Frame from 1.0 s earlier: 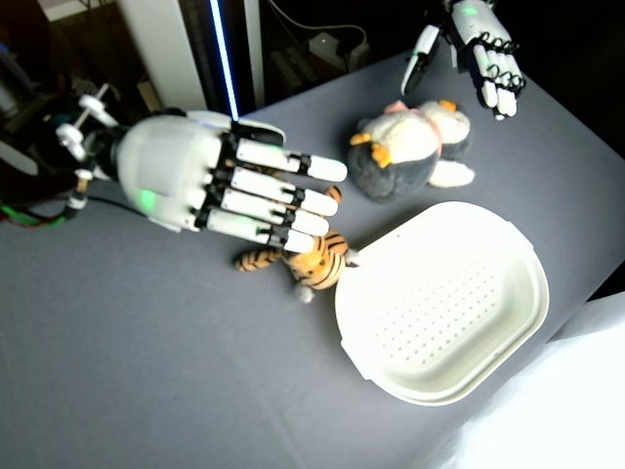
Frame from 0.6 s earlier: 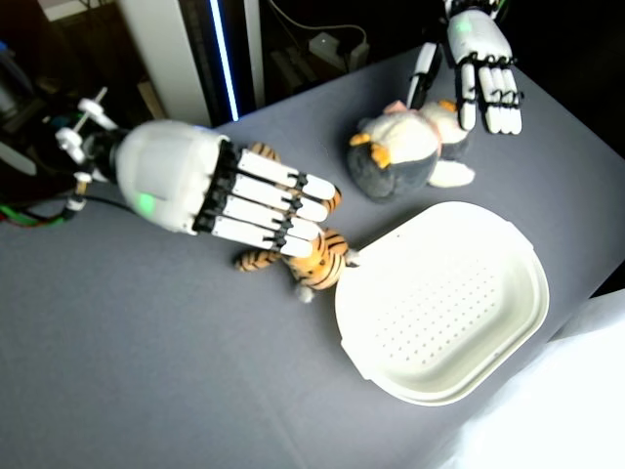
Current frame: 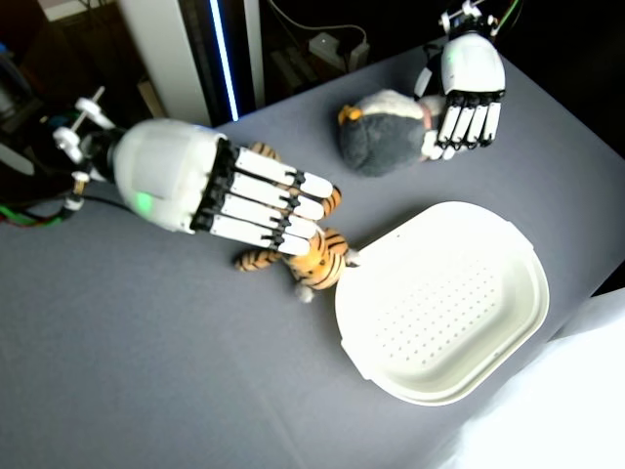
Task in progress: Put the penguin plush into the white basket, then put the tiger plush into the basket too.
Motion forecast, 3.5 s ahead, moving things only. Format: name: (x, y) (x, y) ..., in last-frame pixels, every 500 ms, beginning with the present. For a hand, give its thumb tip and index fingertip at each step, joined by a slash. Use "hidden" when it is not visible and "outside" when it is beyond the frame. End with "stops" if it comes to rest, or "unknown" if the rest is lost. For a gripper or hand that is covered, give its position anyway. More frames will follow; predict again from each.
gray and white penguin plush: (402, 132) (448, 116) (508, 194) (514, 250) (512, 250) (508, 246) (504, 242) (502, 239)
orange striped tiger plush: (298, 231) (298, 231) (298, 231) (298, 231) (299, 229) (306, 224) (312, 218) (316, 215)
left robot hand: (269, 166)/(330, 190) (269, 166)/(331, 190) (267, 168)/(328, 192) (266, 155)/(326, 170) (257, 145)/(311, 152) (273, 143)/(316, 143) (288, 141)/(320, 134) (298, 140)/(322, 129)
right robot hand: (417, 101)/(436, 154) (461, 80)/(501, 119) (510, 145)/(574, 188) (485, 163)/(577, 187) (442, 120)/(534, 106) (439, 111)/(539, 86) (437, 101)/(545, 66) (436, 96)/(548, 55)

